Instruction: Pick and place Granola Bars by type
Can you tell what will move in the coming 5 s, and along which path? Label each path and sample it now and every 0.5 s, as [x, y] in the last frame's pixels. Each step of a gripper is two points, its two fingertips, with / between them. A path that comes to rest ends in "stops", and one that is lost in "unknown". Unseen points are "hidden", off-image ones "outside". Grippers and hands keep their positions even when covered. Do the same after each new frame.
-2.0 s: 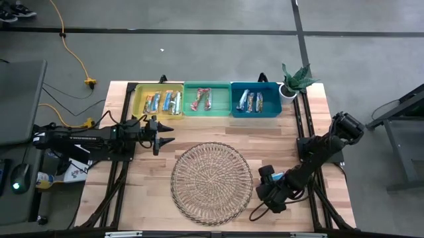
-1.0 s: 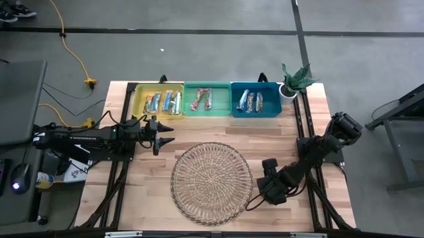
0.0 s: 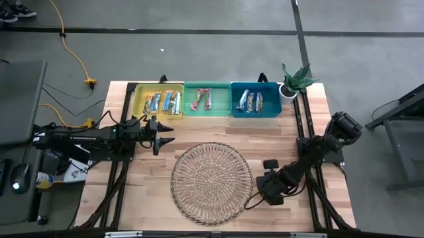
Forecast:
blue and pink granola bar: hidden hidden hidden [239, 130] [240, 117] [242, 105] [217, 81] [211, 80] [217, 96] stops
robot's right gripper: [265, 184]/[264, 181] [245, 175]/[245, 171] [220, 164]/[221, 160] [235, 130]/[234, 126] [241, 122]/[241, 117] [240, 105]/[241, 101] [211, 79]/[213, 76] [205, 76]/[208, 75] [213, 91]/[216, 90] [212, 94]/[216, 94] [206, 93]/[212, 91]

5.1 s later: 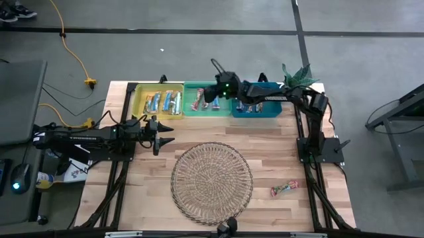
robot's right gripper: [204, 89]/[210, 87] [215, 70]/[219, 63] [244, 106]/[244, 96] [257, 150]/[254, 140] [274, 169]/[271, 159] [288, 184]/[286, 174] [291, 185]/[289, 175] [296, 194]/[293, 185] [292, 191]/[288, 181] [289, 191]/[284, 182] [286, 190]/[282, 180]

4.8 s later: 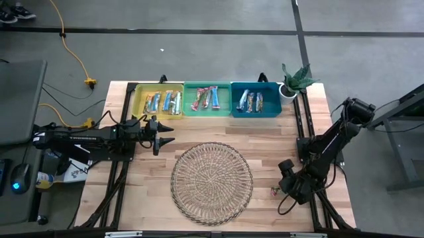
pink and green granola bar: [284, 188] [284, 188] [282, 187] [269, 184] [249, 181] [229, 177] [200, 110] [191, 84] [202, 98] stops
robot's right gripper: [287, 190]/[282, 181] [285, 189]/[282, 181] [283, 188]/[281, 182] [278, 194]/[277, 190] [256, 205]/[254, 201] [226, 181]/[225, 176] [200, 98]/[201, 94] [185, 82]/[188, 81] [209, 99]/[212, 99] [208, 96]/[211, 97] [205, 96]/[210, 96]

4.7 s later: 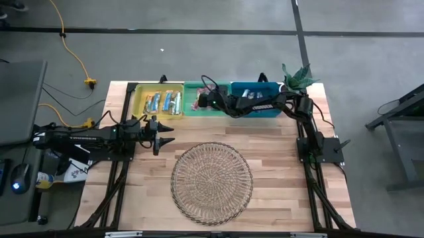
robot's right gripper: [208, 96]/[211, 96] [200, 90]/[206, 89] [199, 86]/[200, 84] [245, 106]/[245, 105] [273, 122]/[273, 122] [278, 130]/[278, 130] [274, 135]/[274, 135] [271, 134]/[271, 134] [269, 132]/[269, 132] [269, 127]/[269, 127] [265, 130]/[265, 130]

